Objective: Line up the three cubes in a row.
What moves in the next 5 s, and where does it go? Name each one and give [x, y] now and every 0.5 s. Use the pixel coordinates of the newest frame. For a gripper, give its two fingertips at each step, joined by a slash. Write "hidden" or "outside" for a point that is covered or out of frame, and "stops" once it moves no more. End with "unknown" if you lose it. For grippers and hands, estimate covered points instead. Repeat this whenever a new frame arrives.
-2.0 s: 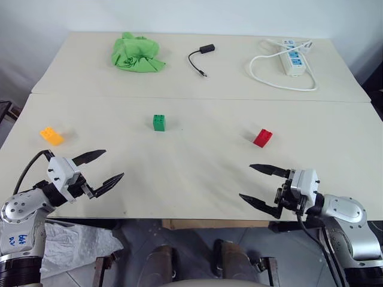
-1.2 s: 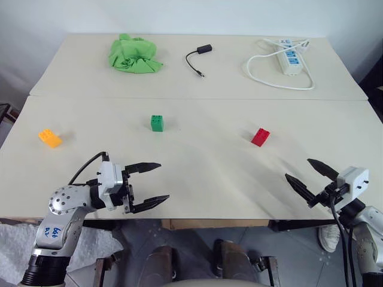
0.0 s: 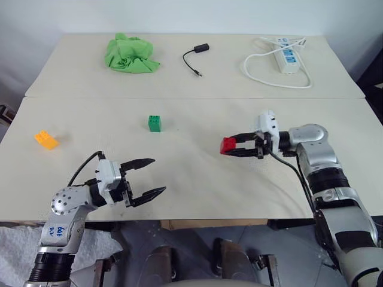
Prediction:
red toy block: [228, 146] [226, 152] [225, 156] [228, 156] stops
green toy block: [155, 123] [155, 123] [156, 123] [159, 123] [162, 123] [166, 123] [169, 124] [190, 155] [198, 154] stops
yellow toy block: [46, 140] [46, 140] [47, 139] [51, 137] [56, 134] [56, 134] [56, 134] [53, 136] [57, 133] [55, 134] [52, 136]
left gripper: [155, 160]/[166, 187] [122, 161]/[141, 183] [87, 165]/[113, 179] [112, 143]/[137, 152] [138, 123]/[162, 128] [156, 121]/[178, 124] [166, 122]/[176, 128] [190, 148]/[193, 161] [198, 148]/[199, 160] [196, 142]/[196, 164] [147, 153]/[154, 175]
right gripper: [226, 139]/[222, 153] [237, 134]/[235, 156] [255, 138]/[251, 165] [264, 138]/[255, 163] [270, 139]/[257, 163] [264, 139]/[250, 163] [268, 146]/[253, 170] [285, 161]/[269, 185] [284, 164]/[268, 188] [275, 163]/[261, 188] [251, 156]/[242, 185]

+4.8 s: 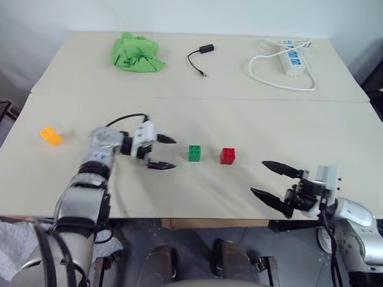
yellow toy block: [52, 136] [52, 136] [52, 136] [52, 134] [53, 133] [84, 136] [136, 144] [166, 148] [166, 149] [166, 150] [167, 152]
left gripper: [177, 142]/[177, 166] [102, 169]/[120, 189] [0, 200]/[28, 199] [18, 167]/[43, 165] [36, 134]/[58, 131] [79, 131]/[89, 132] [136, 138]/[139, 145] [170, 141]/[169, 152] [168, 142]/[168, 154] [167, 143]/[168, 156] [167, 145]/[169, 158]
right gripper: [262, 162]/[250, 188] [235, 147]/[229, 179] [226, 148]/[221, 182] [224, 148]/[219, 181] [223, 148]/[217, 181] [231, 152]/[223, 183] [246, 158]/[235, 187] [256, 163]/[242, 191] [257, 160]/[243, 189] [258, 160]/[244, 189] [262, 166]/[251, 196]

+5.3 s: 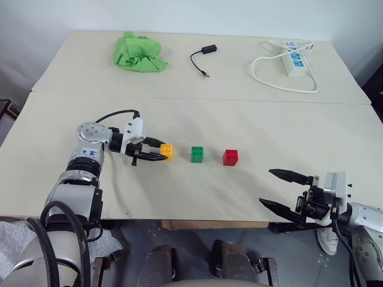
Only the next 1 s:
left gripper: [167, 145]/[168, 158] [152, 138]/[153, 158] [130, 152]/[134, 177]
right gripper: [268, 170]/[259, 199] [265, 169]/[257, 197] [264, 152]/[258, 182]

